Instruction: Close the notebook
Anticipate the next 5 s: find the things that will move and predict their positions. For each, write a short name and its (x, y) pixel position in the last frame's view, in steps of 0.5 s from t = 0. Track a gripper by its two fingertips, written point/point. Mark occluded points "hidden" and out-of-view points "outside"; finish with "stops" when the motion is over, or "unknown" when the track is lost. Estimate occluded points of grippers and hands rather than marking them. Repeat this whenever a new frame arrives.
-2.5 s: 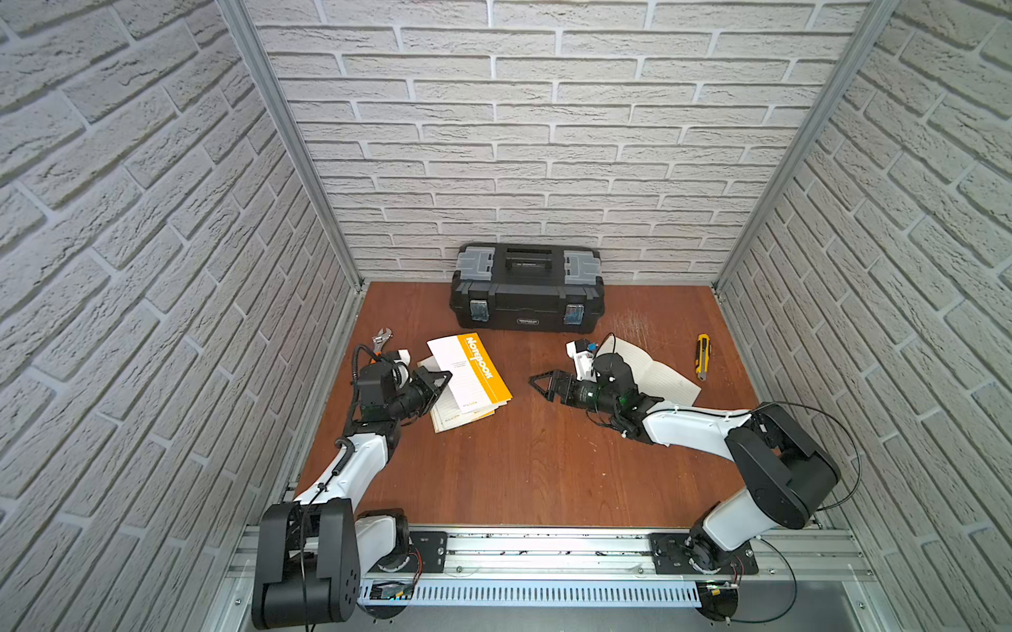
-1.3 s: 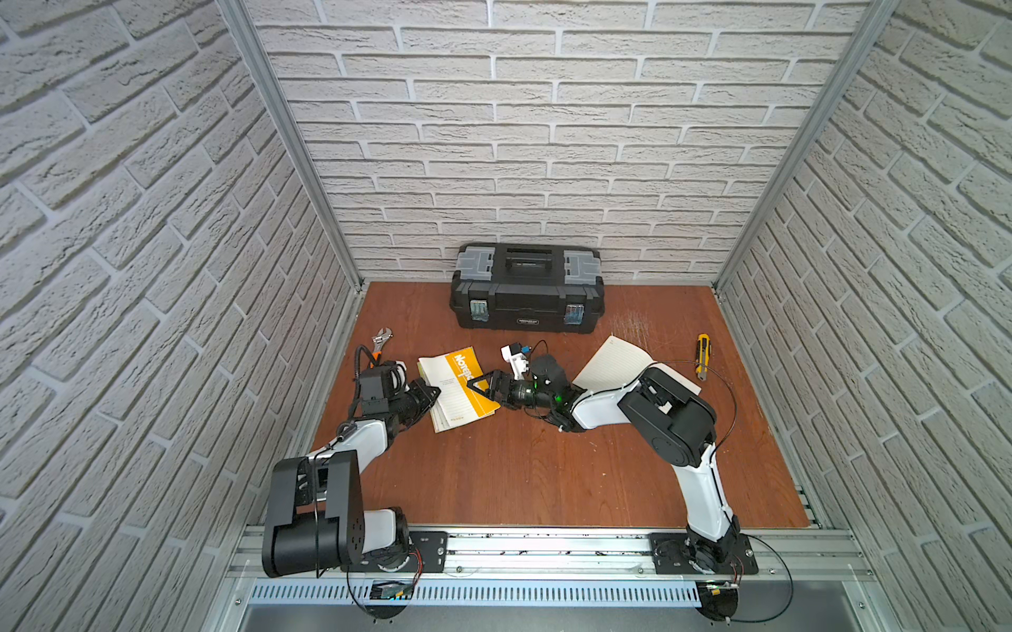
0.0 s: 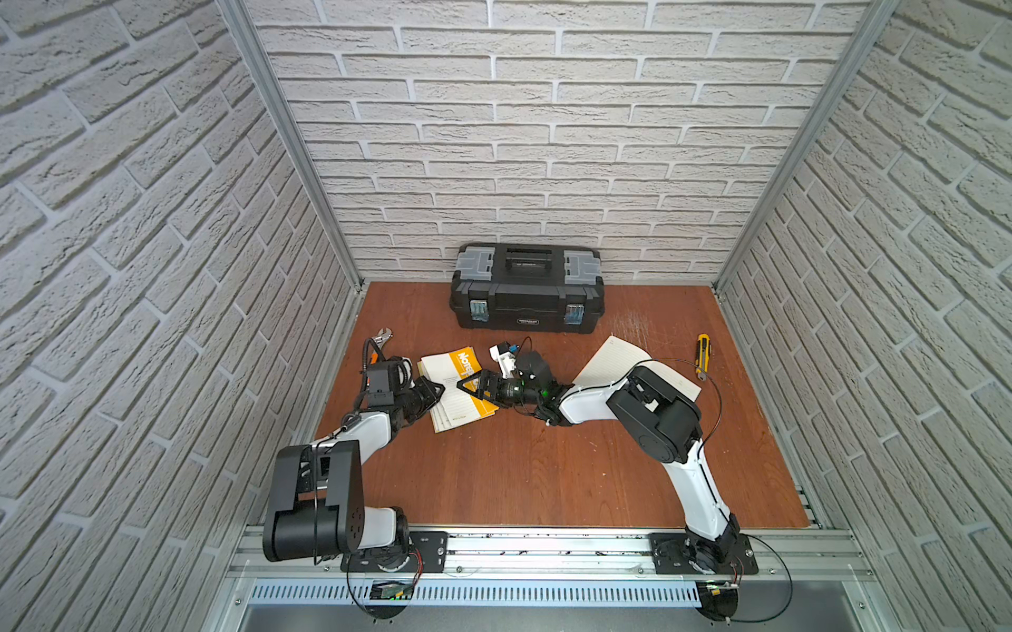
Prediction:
robot's left gripper: (440, 392)/(444, 388) (432, 384)/(438, 379) (443, 394)/(444, 393) (442, 398)/(445, 396) (439, 399)/(442, 396) (446, 379)/(453, 375) (527, 383)/(534, 380) (573, 389)/(579, 384) (589, 394)/(596, 387) stops
robot's right gripper: (458, 385)/(477, 392) (458, 385)/(477, 392) (458, 385)/(477, 392) (458, 385)/(476, 393) (473, 355)/(492, 360) (585, 361)/(609, 374) (626, 387)/(652, 408) (648, 389)/(672, 415) stops

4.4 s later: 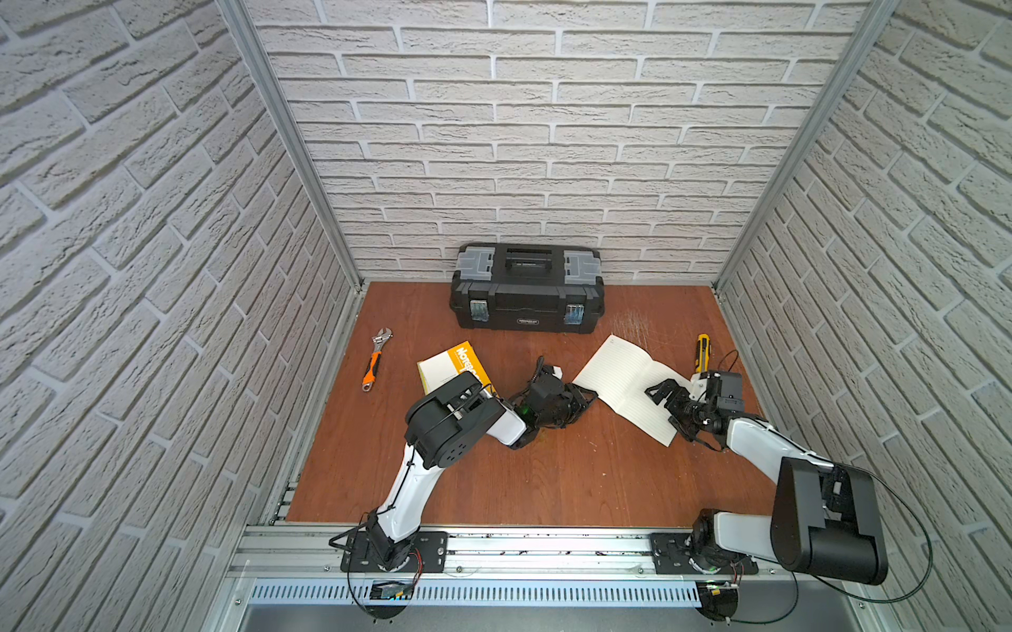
white and orange notebook: (637, 387) (637, 387) (637, 386) (637, 386) (636, 384) (628, 390) (612, 396) (592, 398) (575, 397) stops
robot's left gripper: (593, 403)/(599, 396) (595, 400)/(600, 393) (600, 396)/(604, 391) (601, 392)/(606, 387) (604, 385)/(604, 385) (596, 391)/(596, 391) (588, 385)/(588, 385) (564, 398)/(564, 398) (553, 396)/(553, 396) (552, 400)/(553, 400) (560, 405)/(560, 405)
robot's right gripper: (648, 392)/(669, 418) (647, 392)/(669, 418) (646, 392)/(667, 418) (646, 392)/(667, 418) (644, 391)/(664, 416) (650, 376)/(669, 398) (647, 381)/(665, 404) (645, 380)/(662, 403) (609, 390)/(626, 409) (583, 390)/(599, 408) (576, 387)/(591, 404)

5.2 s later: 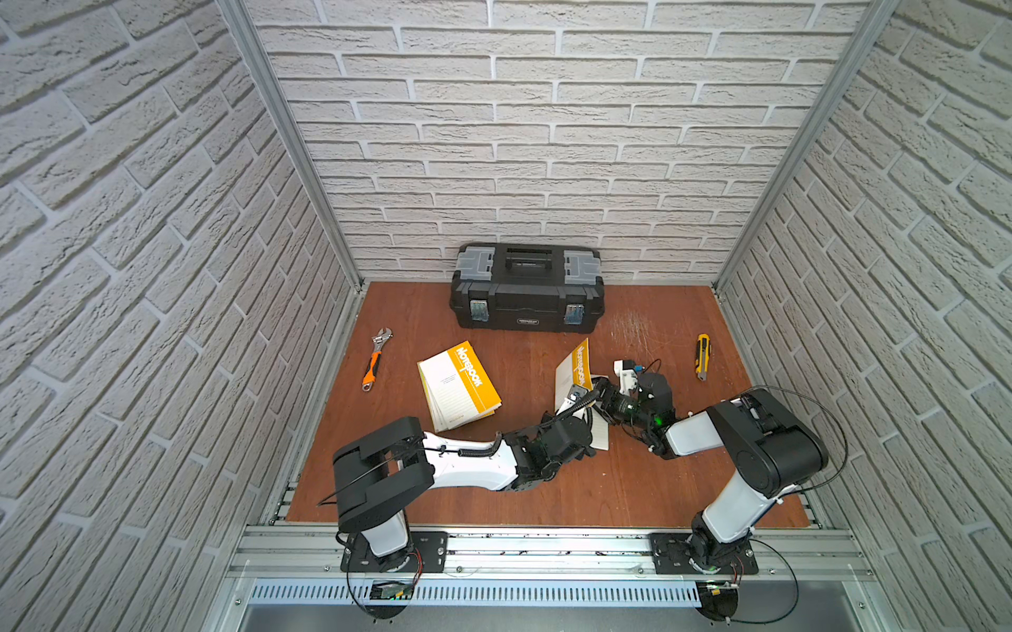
white and orange notebook: (580, 397) (583, 401) (567, 382) stops
robot's left gripper: (575, 412)/(583, 416) (592, 430)/(601, 438) (577, 413)/(586, 418) (568, 411)/(577, 413) (574, 409)/(583, 411) (572, 409)/(581, 410) (553, 408)/(562, 408) (535, 403)/(540, 399) (538, 396)/(543, 390) (544, 389)/(547, 385) (547, 387)/(547, 387)
robot's right gripper: (575, 385)/(589, 401) (574, 384)/(588, 400) (577, 386)/(593, 403) (580, 382)/(597, 399) (586, 356)/(607, 368) (568, 357)/(588, 372) (565, 360)/(583, 375) stops

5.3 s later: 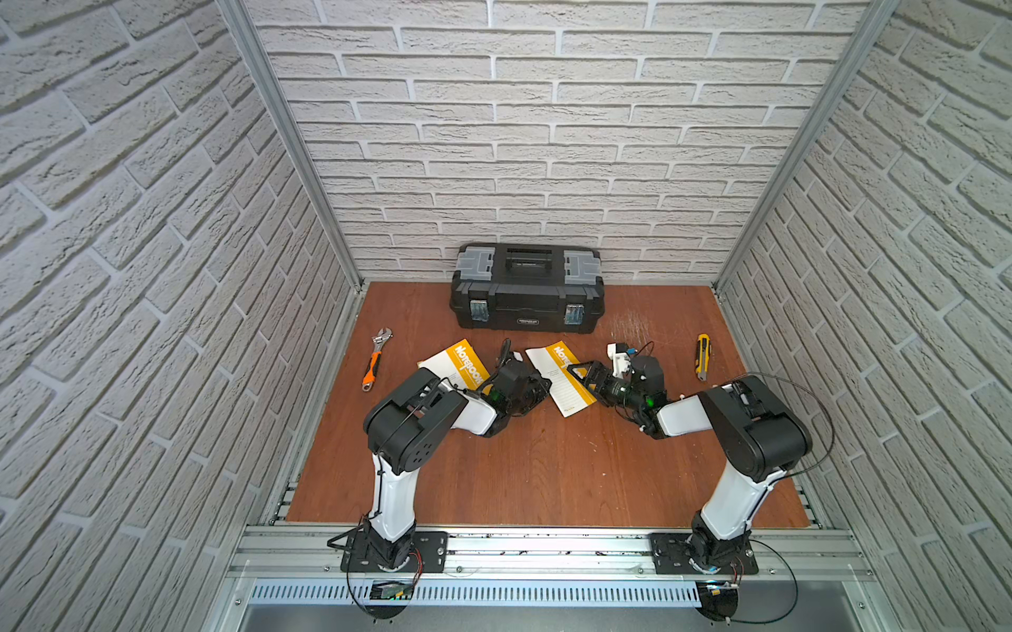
white and orange notebook: (563, 378) (542, 358) (484, 359) (472, 375) (466, 381) (464, 384) (461, 384) stops
robot's left gripper: (552, 384)/(552, 383) (532, 343)/(532, 343) (470, 363)/(470, 362) (457, 379)/(457, 378) (449, 385)/(449, 385) (448, 394)/(448, 394) (444, 393)/(444, 393) (431, 389)/(436, 385) (442, 391)/(445, 388) stops
robot's right gripper: (569, 368)/(583, 383) (575, 360)/(589, 372) (575, 367)/(588, 380) (544, 365)/(557, 376) (479, 353)/(491, 362) (455, 359)/(468, 369) (451, 371)/(466, 382) stops

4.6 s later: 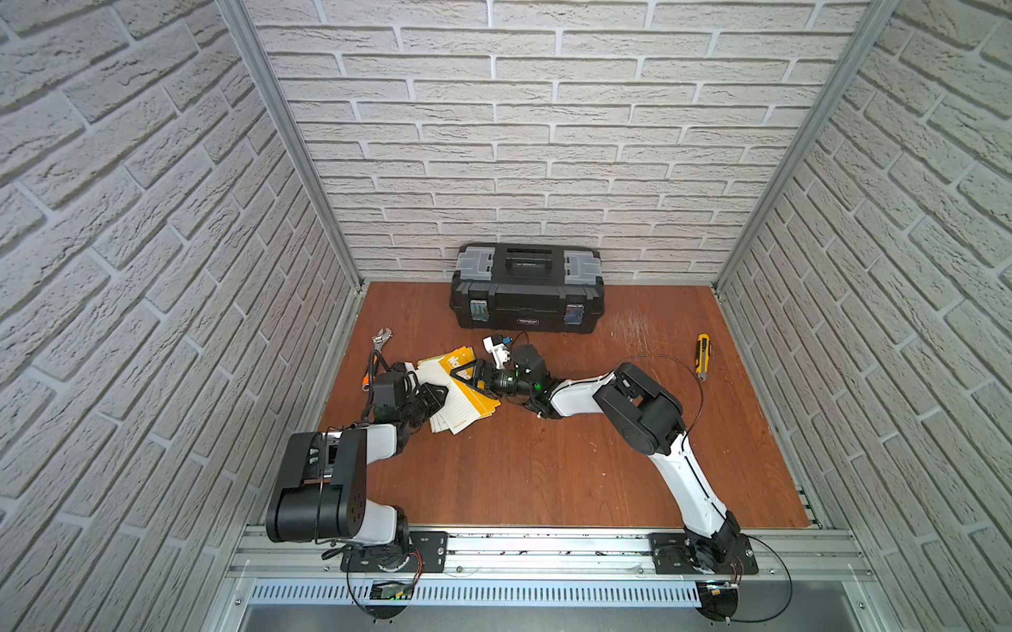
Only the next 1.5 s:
robot's left gripper: (441, 394)/(446, 390) (438, 388)/(446, 382) (409, 321)/(438, 314) (391, 380)/(429, 367)
robot's right gripper: (452, 373)/(467, 382) (451, 367)/(468, 376) (502, 314)/(521, 307) (647, 398)/(692, 393)

